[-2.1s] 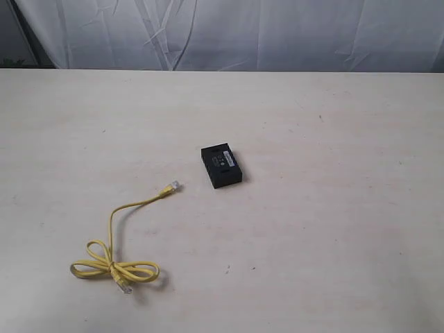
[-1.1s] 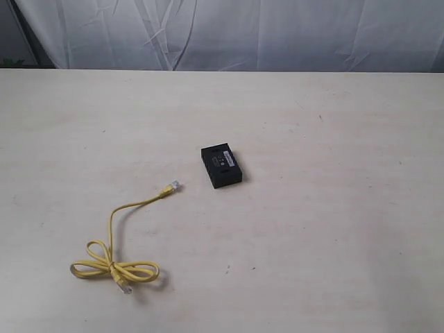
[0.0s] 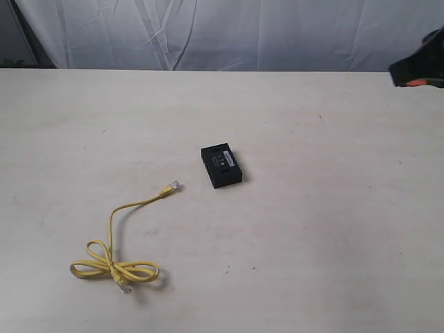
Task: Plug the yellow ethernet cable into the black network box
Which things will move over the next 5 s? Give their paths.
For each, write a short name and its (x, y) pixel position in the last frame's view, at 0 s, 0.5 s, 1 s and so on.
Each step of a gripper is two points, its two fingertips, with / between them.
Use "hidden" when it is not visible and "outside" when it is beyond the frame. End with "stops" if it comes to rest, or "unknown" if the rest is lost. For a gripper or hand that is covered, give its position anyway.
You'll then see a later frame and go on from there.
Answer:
yellow ethernet cable: (119, 254) (119, 254) (119, 254) (119, 254) (119, 254) (119, 254) (119, 254) (112, 246) (92, 226) (95, 224) (102, 221)
robot's left gripper: outside outside outside (118, 142)/(118, 142) (142, 177)/(152, 199) (154, 181)/(165, 204) (154, 184)/(165, 205) (158, 190)/(160, 196) (149, 166)/(149, 173) (160, 175)/(161, 181) (171, 173)/(173, 178)
robot's right gripper: (399, 79)/(399, 79) (309, 107)/(309, 107) (277, 127)/(277, 127) (266, 126)/(266, 126) (263, 129)/(263, 129) (258, 126)/(258, 126) (257, 126)/(257, 126) (257, 126)/(257, 126) (257, 132)/(257, 132) (238, 152)/(238, 152) (231, 156)/(231, 156)

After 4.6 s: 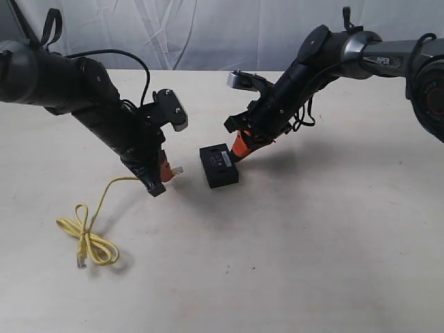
yellow ethernet cable: (97, 224) (103, 220) (109, 216) (111, 216) (111, 220) (112, 221) (113, 223) (114, 229) (117, 230) stops
robot's left gripper: (166, 173)/(169, 179) (172, 168)/(175, 174) (175, 170)/(177, 175) (172, 173)/(175, 178) (174, 174)/(177, 178) (179, 175)/(182, 179) (180, 173)/(183, 178) (185, 182)/(189, 186) (181, 179)/(184, 183) stops
robot's right gripper: (232, 159)/(232, 159) (232, 151)/(232, 151) (222, 152)/(222, 152) (222, 158)/(222, 158) (223, 162)/(223, 162) (222, 161)/(222, 161) (222, 161)/(222, 161) (222, 162)/(222, 162) (222, 163)/(222, 163) (223, 162)/(223, 162) (224, 154)/(224, 154)

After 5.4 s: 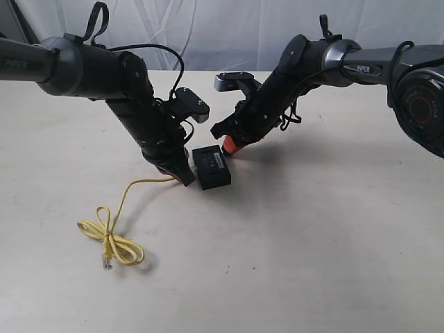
yellow ethernet cable: (119, 227) (119, 227) (119, 227) (120, 225) (121, 224) (122, 223) (124, 222) (125, 221) (126, 221) (126, 222) (128, 225)
black network box: (212, 167) (214, 164) (212, 164) (211, 164) (210, 164) (209, 164) (211, 163) (213, 161) (212, 161) (215, 165) (220, 171)
robot's left gripper: (181, 175)/(184, 179) (184, 175)/(188, 179) (184, 175)/(188, 179) (184, 176)/(187, 180) (184, 173)/(187, 177) (183, 170)/(186, 175) (189, 169)/(191, 173) (189, 169)/(192, 174) (188, 168)/(191, 173) (190, 170)/(193, 174) (202, 186)/(205, 192)
robot's right gripper: (222, 155)/(222, 155) (217, 158)/(217, 158) (217, 161)/(217, 161) (217, 164)/(217, 164) (219, 168)/(219, 168) (222, 170)/(222, 170) (222, 155)/(222, 155) (221, 161)/(221, 161) (219, 163)/(219, 163) (247, 157)/(247, 157) (286, 128)/(286, 128)

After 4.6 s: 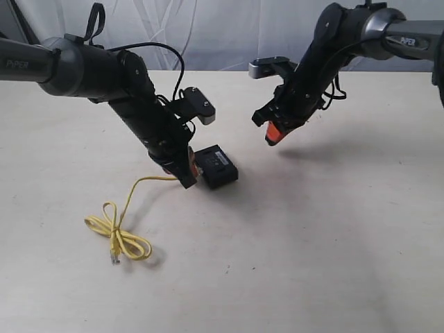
yellow ethernet cable: (126, 223) (128, 226) (131, 228) stops
black network box: (216, 166) (221, 172) (226, 178) (229, 182) stops
robot's left gripper: (190, 174)/(193, 179) (201, 184)/(206, 194) (185, 152)/(197, 178) (111, 106)/(111, 106) (31, 65)/(32, 65) outside outside outside outside outside outside
robot's right gripper: (266, 145)/(266, 145) (288, 128)/(288, 128) (301, 111)/(301, 111) (395, 68)/(395, 68) outside outside outside outside outside stops

